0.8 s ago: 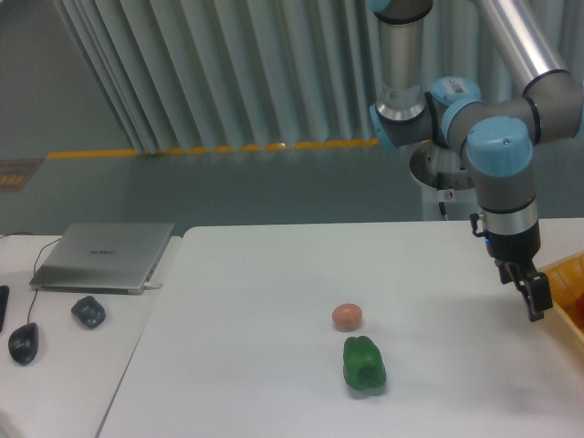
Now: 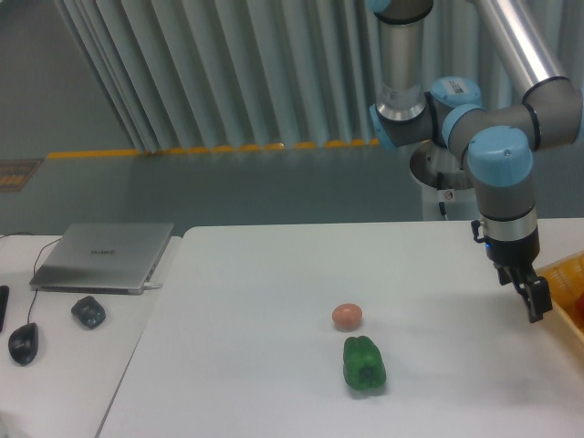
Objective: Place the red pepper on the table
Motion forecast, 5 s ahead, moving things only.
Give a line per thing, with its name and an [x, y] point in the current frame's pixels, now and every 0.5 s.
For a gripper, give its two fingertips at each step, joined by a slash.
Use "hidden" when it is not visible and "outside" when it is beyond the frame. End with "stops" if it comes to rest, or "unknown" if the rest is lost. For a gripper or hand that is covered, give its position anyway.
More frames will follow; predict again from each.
red pepper: [582, 308] [582, 308] [582, 308] [582, 308] [582, 308] [582, 308] [582, 308] [582, 308] [582, 306] [582, 294] [558, 296]
gripper: [537, 318]/[508, 284] [548, 321]/[515, 288] outside/[550, 283] outside/[564, 294] outside/[578, 291] outside/[582, 285] outside outside/[582, 287] outside outside [578, 297]/[558, 281]

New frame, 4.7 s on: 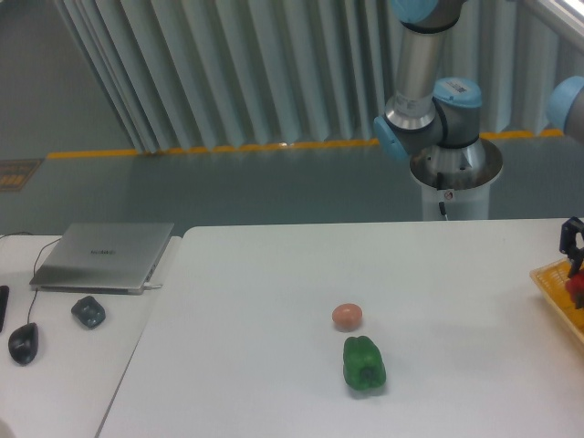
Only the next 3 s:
red pepper: [581, 288] [539, 303] [496, 317] [457, 327] [428, 334] [416, 336] [404, 338]
gripper: outside/[582, 279] [558, 302]/[541, 284] [514, 319]/[496, 303] [472, 338]/[453, 326] [433, 338]/[416, 324] [416, 343]/[398, 326] [422, 346]/[390, 317]

